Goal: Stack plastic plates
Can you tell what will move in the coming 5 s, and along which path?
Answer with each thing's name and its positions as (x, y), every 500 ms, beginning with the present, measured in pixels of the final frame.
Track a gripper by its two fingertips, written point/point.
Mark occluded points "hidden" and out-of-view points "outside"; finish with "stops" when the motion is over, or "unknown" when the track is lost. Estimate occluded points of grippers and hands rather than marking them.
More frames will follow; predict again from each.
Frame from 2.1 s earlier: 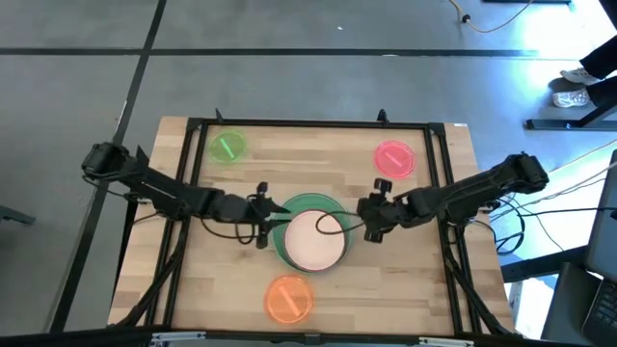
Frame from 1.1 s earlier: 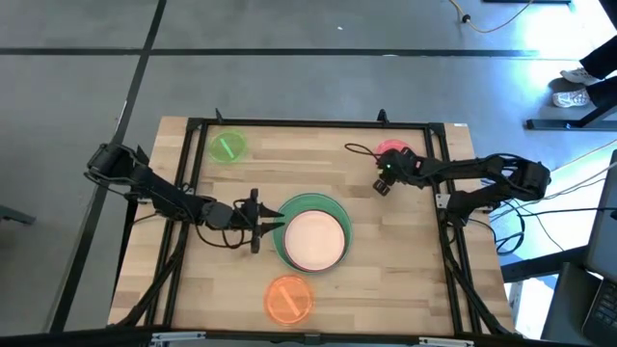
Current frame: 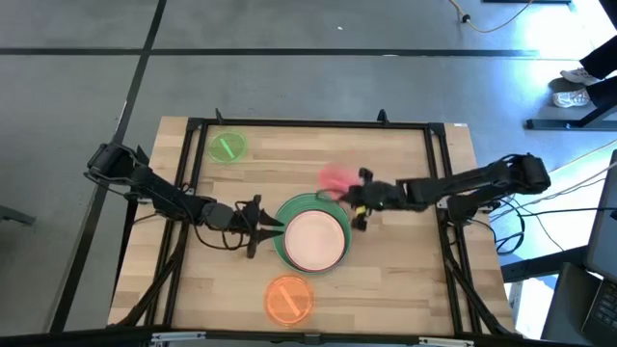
translucent pink plate: (338, 182) (319, 245) (313, 238) stops
translucent orange plate: (289, 299) (289, 299) (289, 299) (289, 299) (289, 299) (289, 298) (287, 297) (284, 297) (288, 290) (311, 248) (315, 238)
robot's left gripper: (284, 226)/(284, 233) (275, 249)/(274, 256) (260, 272)/(257, 279) (258, 282)/(256, 289) (262, 292)/(260, 299) (265, 289)/(263, 296) (265, 288)/(263, 295) (265, 287)/(263, 295) (261, 294)/(258, 301) (256, 290)/(253, 297) (257, 289)/(254, 296)
robot's right gripper: (339, 200)/(339, 200) (329, 262)/(329, 261) (323, 265)/(323, 259) (309, 304)/(307, 293) (316, 316)/(311, 306) (314, 315)/(308, 306) (309, 308)/(309, 308) (298, 314)/(298, 314) (299, 310)/(299, 310) (318, 277)/(318, 277) (315, 263)/(315, 263)

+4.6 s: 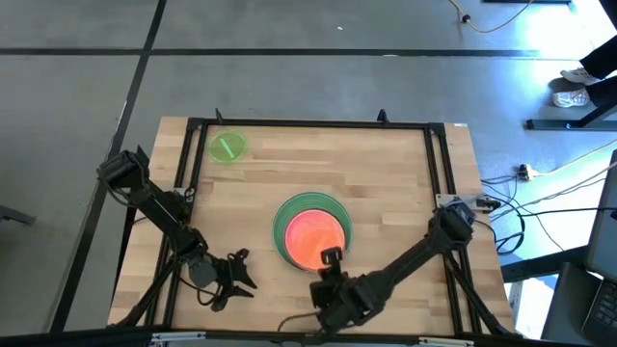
small translucent green plate: (228, 147) (228, 147) (228, 147) (228, 147) (228, 147) hidden hidden (256, 151) (295, 192) (310, 225) (312, 232)
robot's left gripper: (257, 290)/(254, 296) (257, 288)/(255, 296) (266, 276)/(264, 283) (270, 231)/(270, 238) (246, 167)/(249, 172) (237, 157)/(241, 162) (239, 159)/(240, 161) (254, 160)/(254, 160) (292, 200)/(292, 200) (300, 240)/(300, 240) (302, 245)/(302, 247)
robot's right gripper: (320, 269)/(320, 269) (312, 261)/(312, 261) (313, 264)/(313, 256) (342, 260)/(344, 253) (355, 253)/(358, 246) (356, 248)/(359, 241) (353, 251)/(355, 244) (353, 255)/(356, 249) (353, 250)/(355, 244) stops

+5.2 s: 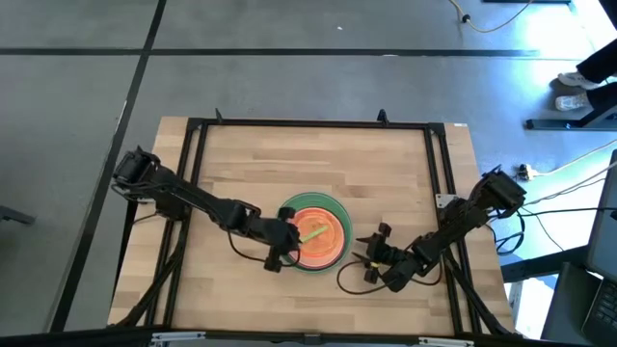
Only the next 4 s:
robot's left gripper: (301, 244)/(300, 249) (288, 230)/(286, 237) (273, 203)/(272, 209) (261, 194)/(261, 198) (253, 188)/(253, 189) (247, 188)/(247, 189) stops
robot's right gripper: (352, 252)/(356, 240) (356, 243)/(359, 229) (354, 218)/(355, 210) (361, 198)/(361, 198) (377, 188)/(377, 188) (386, 185)/(386, 184) stops

